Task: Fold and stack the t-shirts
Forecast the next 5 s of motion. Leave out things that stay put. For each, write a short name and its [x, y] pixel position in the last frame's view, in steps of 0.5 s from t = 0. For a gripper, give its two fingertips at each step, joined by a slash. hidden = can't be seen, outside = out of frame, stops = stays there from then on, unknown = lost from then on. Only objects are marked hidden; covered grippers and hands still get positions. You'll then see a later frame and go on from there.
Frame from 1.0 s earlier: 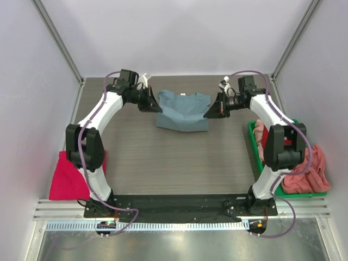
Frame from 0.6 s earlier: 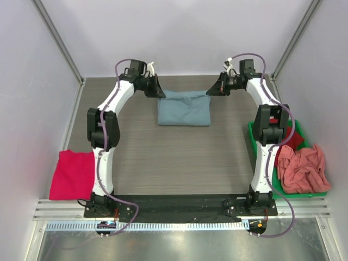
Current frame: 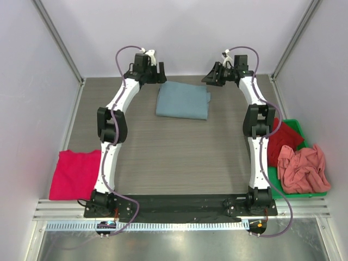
blue-grey t-shirt: [183, 101] [183, 101] [183, 101] [183, 101] [183, 109] [172, 135] [148, 151] [124, 149] [113, 168] [98, 171] [88, 172]
robot's left gripper: [154, 79]/[166, 79] [148, 91]/[158, 88] [157, 100]/[163, 95] [166, 102]/[170, 98] [169, 107]/[170, 106] [158, 134]/[159, 133] [133, 148]/[134, 147] [115, 142]/[116, 142] [101, 162]/[102, 162] [83, 163]/[84, 164] [70, 161]/[72, 162]
robot's right gripper: [202, 81]/[206, 83] [201, 86]/[205, 88] [196, 94]/[200, 96] [197, 100]/[201, 102] [201, 100]/[205, 102] [223, 93]/[227, 93] [223, 104]/[227, 104] [222, 104]/[226, 103] [219, 105]/[223, 104] [215, 107]/[218, 106] [215, 107]/[218, 106]

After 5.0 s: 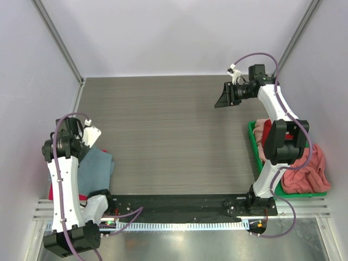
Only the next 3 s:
blue-grey t-shirt: [87, 172] [84, 175] [80, 173] [80, 173] [76, 172] [75, 175] [75, 175]
robot's left gripper: [70, 162]/[72, 163] [69, 179]/[71, 180] [63, 166]/[64, 167] [62, 170]/[64, 170] [57, 165]/[59, 165] [43, 123]/[65, 126] [93, 116]/[111, 116]
robot's right gripper: [215, 107]/[218, 106] [213, 107]/[216, 107] [210, 108]/[213, 108] [205, 111]/[208, 110] [205, 111]/[208, 111] [203, 111]/[211, 109] [205, 89]/[222, 86]

